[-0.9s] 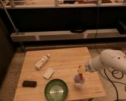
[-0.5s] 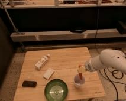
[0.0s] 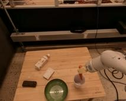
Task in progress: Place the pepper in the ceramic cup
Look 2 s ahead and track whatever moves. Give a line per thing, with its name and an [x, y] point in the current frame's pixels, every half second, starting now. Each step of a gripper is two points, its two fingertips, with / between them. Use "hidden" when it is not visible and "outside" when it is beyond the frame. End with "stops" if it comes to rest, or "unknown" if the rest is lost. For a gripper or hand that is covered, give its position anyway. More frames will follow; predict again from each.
red chili pepper: [81, 73] [80, 73] [80, 73] [78, 76] [77, 80]
robot's right gripper: [80, 69]/[81, 68] [79, 69]/[80, 69] [77, 71]/[81, 68] [75, 73]/[83, 66] [74, 73]/[82, 66]

